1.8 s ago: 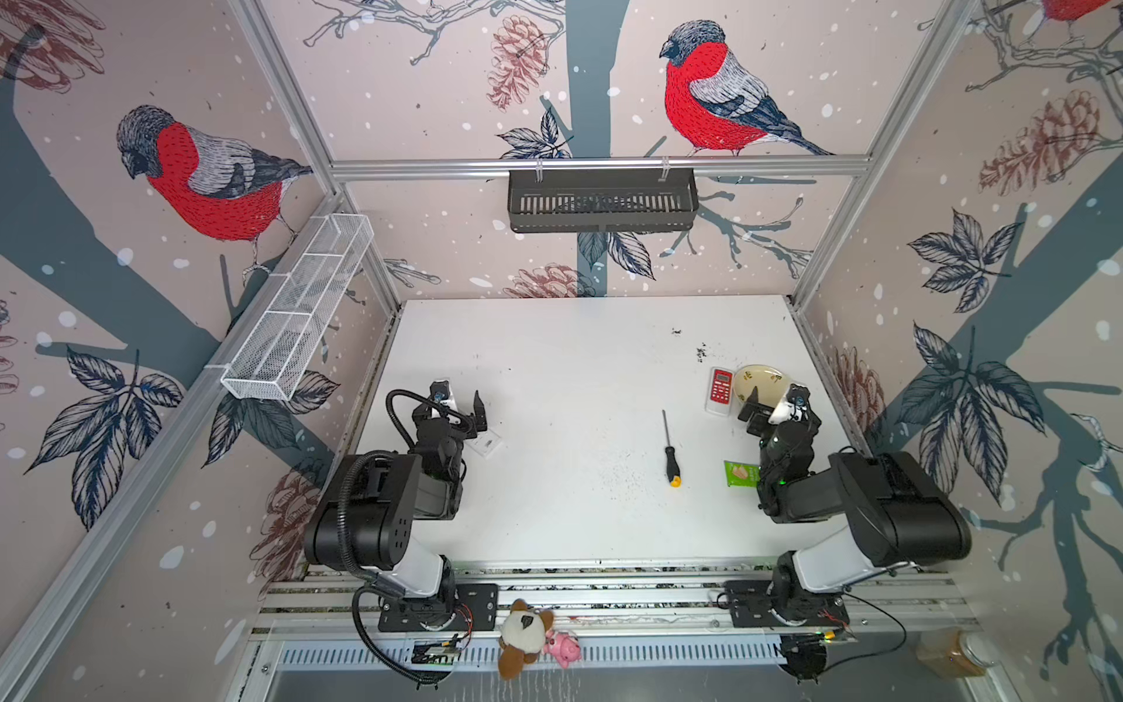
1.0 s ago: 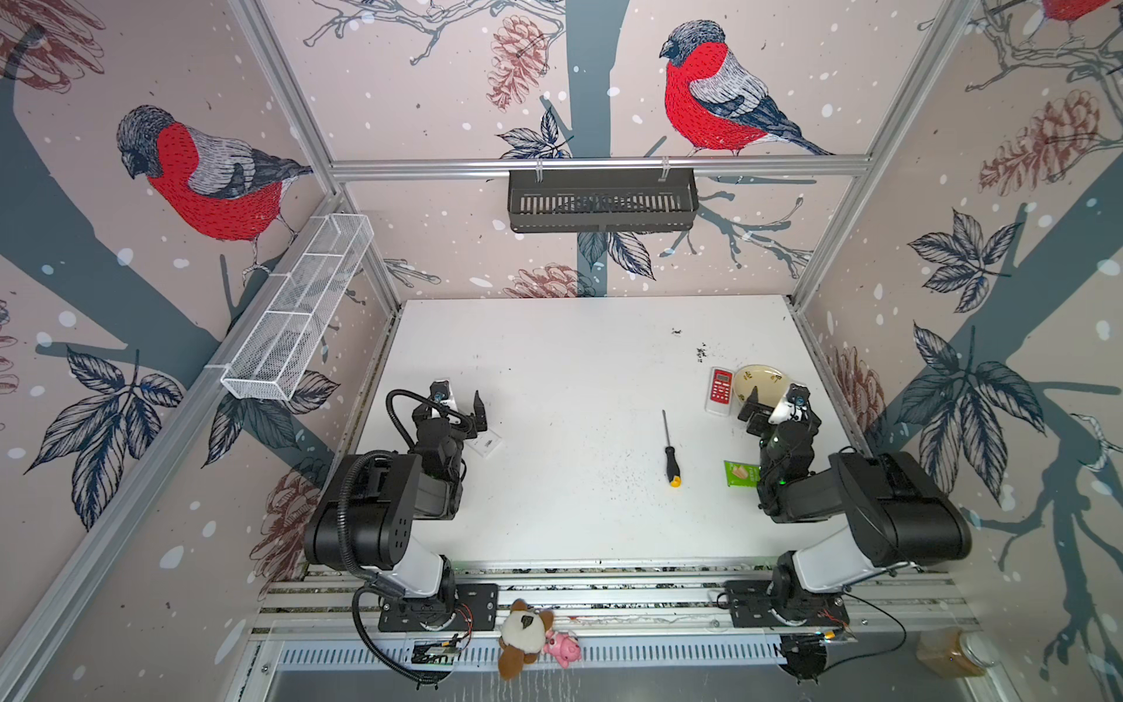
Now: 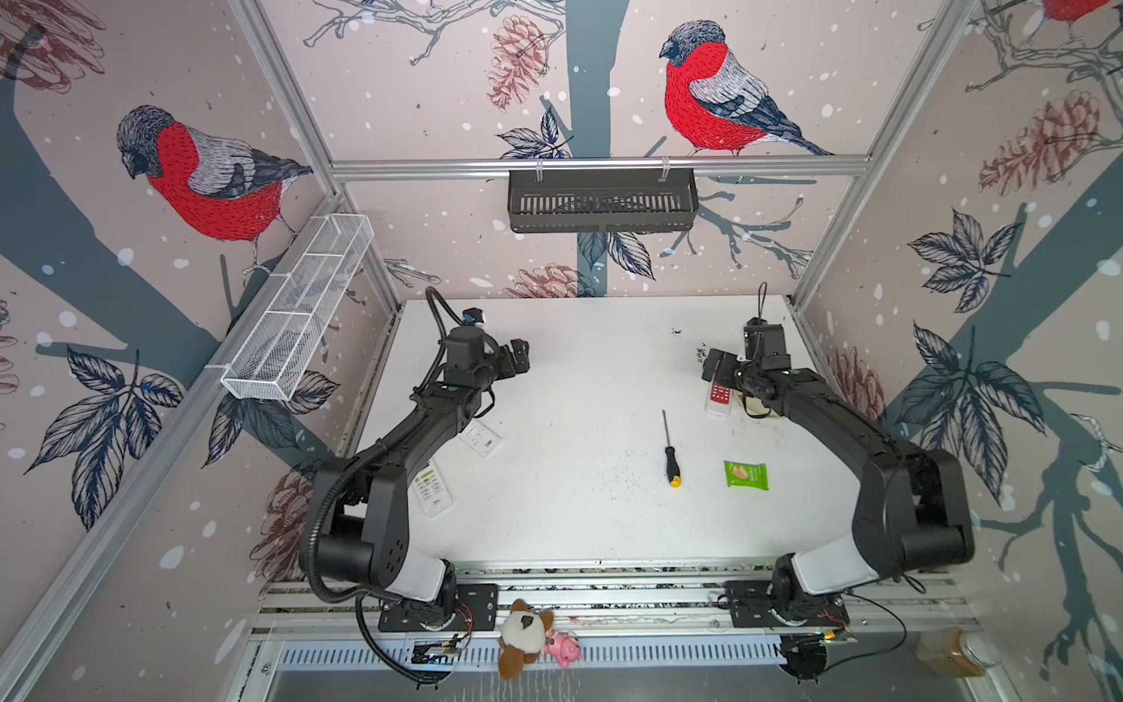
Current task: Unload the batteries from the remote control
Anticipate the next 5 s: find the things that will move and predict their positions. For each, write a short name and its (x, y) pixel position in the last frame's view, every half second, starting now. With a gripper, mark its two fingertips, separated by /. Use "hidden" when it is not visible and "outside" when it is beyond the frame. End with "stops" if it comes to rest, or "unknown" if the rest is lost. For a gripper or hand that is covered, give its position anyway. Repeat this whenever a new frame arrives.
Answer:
red and white remote control: (719, 390) (719, 390) (719, 390) (686, 383) (651, 385) (633, 384) (620, 372) (618, 351) (622, 342) (630, 342) (644, 344)
robot's left gripper: (490, 352)/(526, 343) (553, 380)/(587, 371) (565, 371)/(598, 362) (585, 371)/(614, 358) (614, 369)/(635, 353) (627, 372)/(633, 367) (617, 360)/(621, 357) (614, 333)/(616, 329) (618, 330)/(619, 326) (615, 339)/(622, 314) (609, 346)/(631, 322)
robot's right gripper: (707, 360)/(745, 373) (701, 389)/(732, 403) (709, 395)/(730, 403) (678, 394)/(697, 397) (636, 390)/(653, 387) (627, 395)/(643, 393) (647, 373)/(674, 378) (646, 371)/(648, 382) (638, 351)/(636, 359) (641, 348)/(641, 349) (654, 358)/(660, 355)

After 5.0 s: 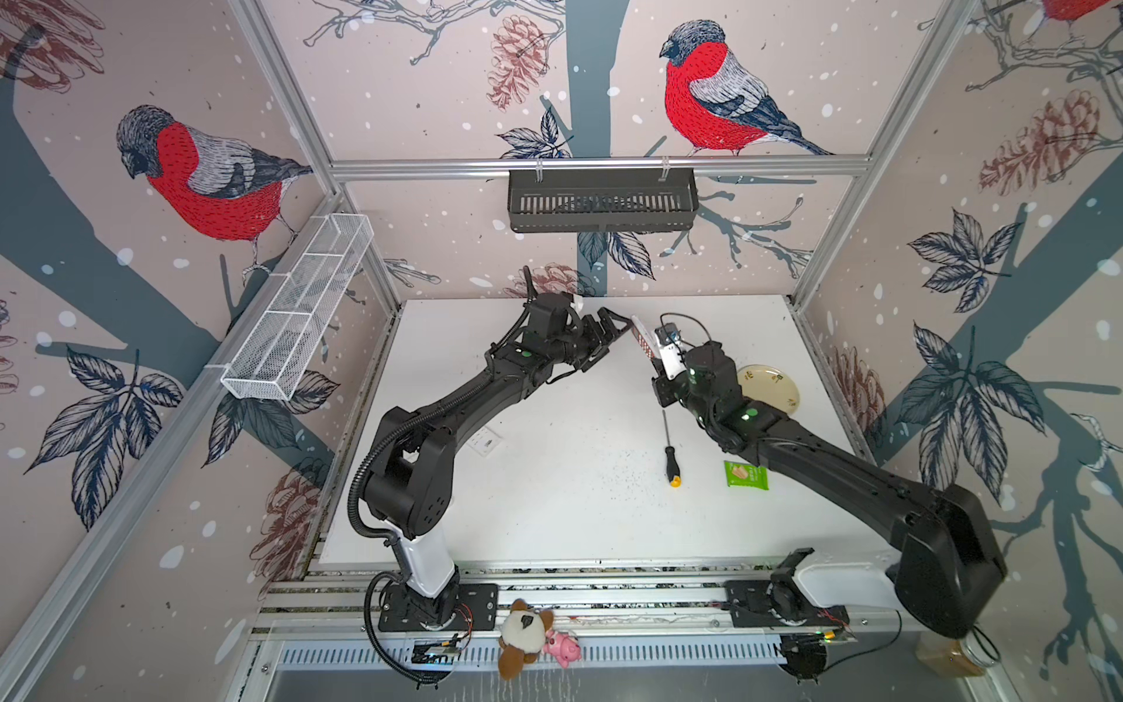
red and white remote control: (644, 344) (638, 353) (631, 361) (616, 368) (597, 355) (588, 344) (585, 358) (575, 403) (569, 425) stops
black and yellow screwdriver: (670, 449) (670, 449) (670, 449) (670, 449) (670, 449) (670, 449) (670, 449) (670, 449) (670, 449) (672, 448) (657, 419)
robot's left gripper: (609, 346)/(631, 322) (617, 369)/(636, 343) (617, 368)/(634, 341) (621, 366)/(625, 359) (594, 345)/(596, 341) (586, 331)/(588, 328) (586, 339)/(588, 336) (572, 398)/(575, 396) (557, 423)/(573, 407) (540, 435)/(562, 407) (559, 395)/(579, 367)
robot's right gripper: (654, 358)/(660, 355) (648, 361)/(654, 358) (640, 374)/(645, 370) (627, 388)/(635, 381) (638, 364)/(676, 349) (650, 343)/(670, 354) (625, 351)/(645, 363) (646, 422)/(680, 428) (656, 465)/(687, 465) (668, 473)/(685, 471) (660, 448)/(668, 445)

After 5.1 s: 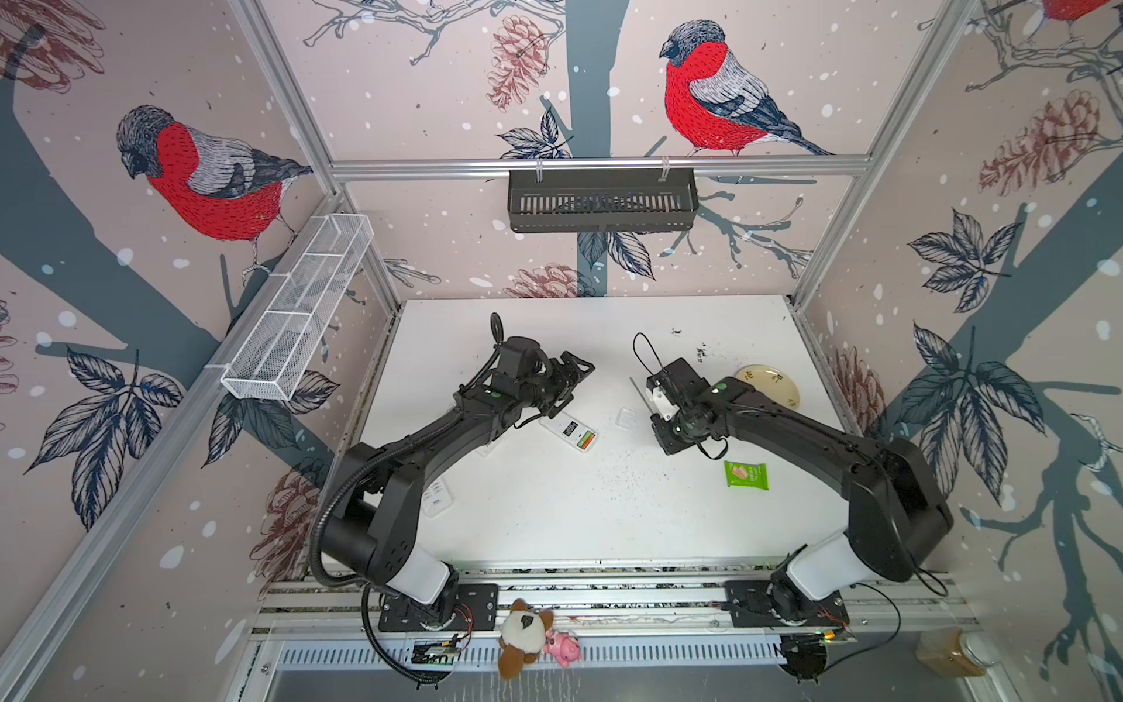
black and yellow screwdriver: (653, 412) (633, 411) (632, 407) (636, 391) (644, 369) (646, 369) (646, 369) (646, 369) (643, 366) (658, 378) (677, 384)
robot's left gripper: (574, 393)/(593, 367) (606, 392)/(620, 369) (619, 378)/(619, 377) (616, 375)/(616, 374) (623, 348)/(623, 347) (624, 347)/(624, 346) (624, 346)/(624, 345) (625, 349)/(624, 348) (605, 344)/(601, 314) (536, 333)/(561, 314) (536, 427)/(558, 433)
robot's right gripper: (658, 440)/(666, 436) (640, 435)/(648, 430) (636, 431)/(644, 427) (664, 376)/(695, 370) (652, 373)/(678, 360) (638, 374)/(660, 360) (637, 373)/(655, 365) (641, 371)/(651, 366) (645, 374)/(650, 372) (656, 384)/(662, 383) (667, 386)/(673, 387)

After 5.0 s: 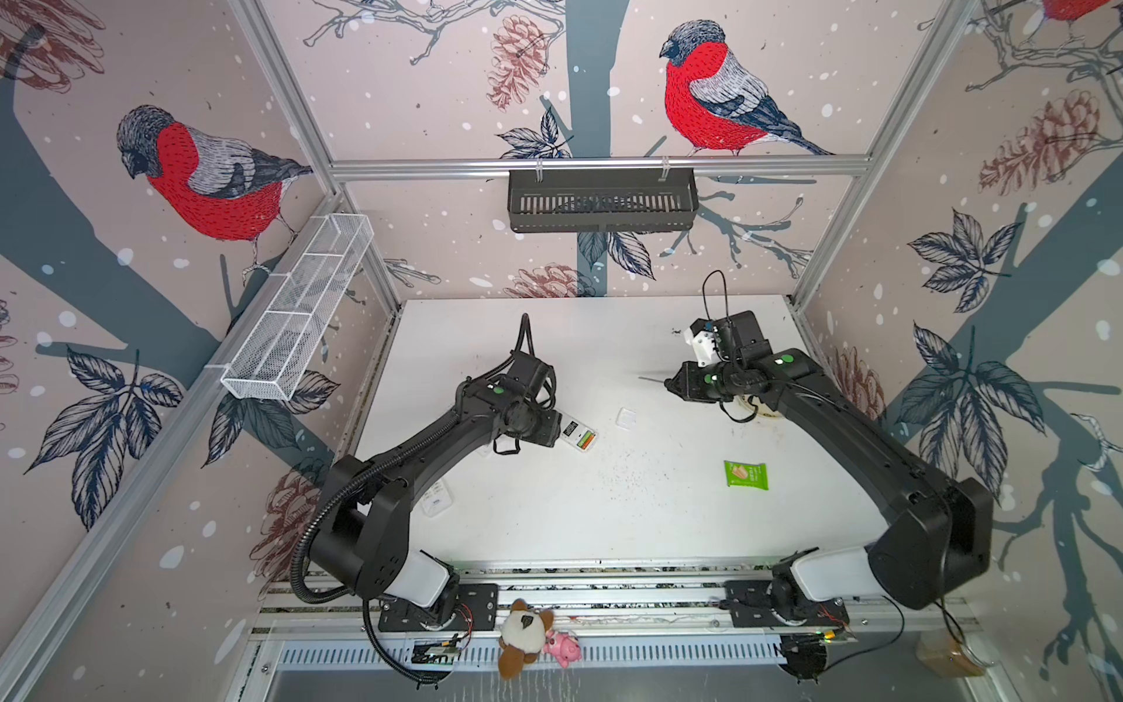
red and white remote control: (567, 426) (567, 426) hidden hidden (581, 405) (580, 405) (580, 404) (588, 405) (594, 408) (595, 412) (596, 418)
black and yellow screwdriver: (677, 384) (676, 386) (676, 385) (679, 388) (678, 388) (668, 389) (657, 391) (654, 391) (657, 393) (655, 396) (646, 401)
robot's left gripper: (536, 427)/(558, 433) (554, 459)/(567, 462) (575, 437)/(587, 440) (588, 404)/(612, 408) (552, 392)/(581, 406) (545, 409)/(570, 425) (549, 406)/(571, 420) (567, 411)/(587, 428) (570, 417)/(587, 432) (572, 421)/(587, 435) (572, 425)/(585, 443)
robot's right gripper: (667, 386)/(673, 387) (665, 389)/(671, 390) (667, 387)/(673, 389) (670, 392)/(676, 393) (671, 391)/(677, 393) (658, 393)/(664, 394) (646, 394)/(652, 395) (646, 394)/(652, 395) (648, 395)/(654, 396) (647, 398)/(653, 398) (636, 405)/(643, 405)

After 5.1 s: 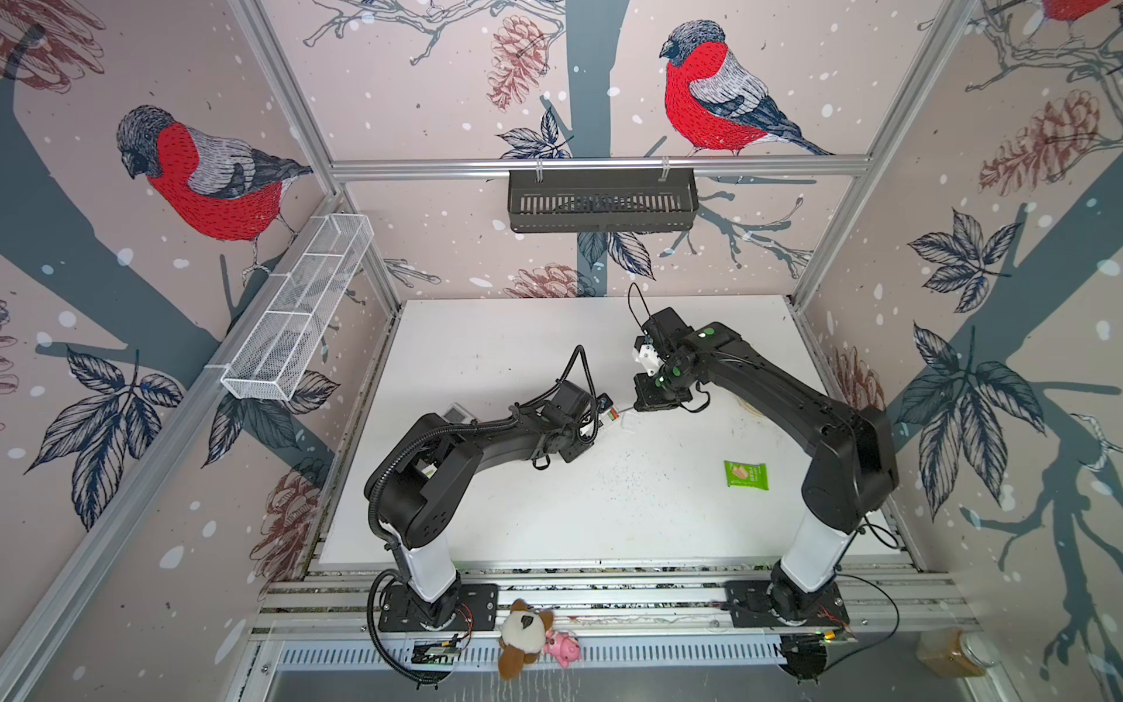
black and yellow screwdriver: (644, 402) (642, 404) (642, 406) (642, 408) (648, 426) (648, 437) (648, 437) (653, 430) (660, 422) (663, 426) (664, 432)
robot's right gripper: (636, 406)/(642, 406) (632, 408)/(639, 407) (631, 410)/(638, 409) (631, 414)/(638, 413) (640, 429)/(646, 429) (639, 441)/(644, 441) (639, 441)/(644, 440) (641, 434)/(646, 435) (646, 422)/(651, 422) (653, 423)/(659, 423) (656, 435)/(662, 435)

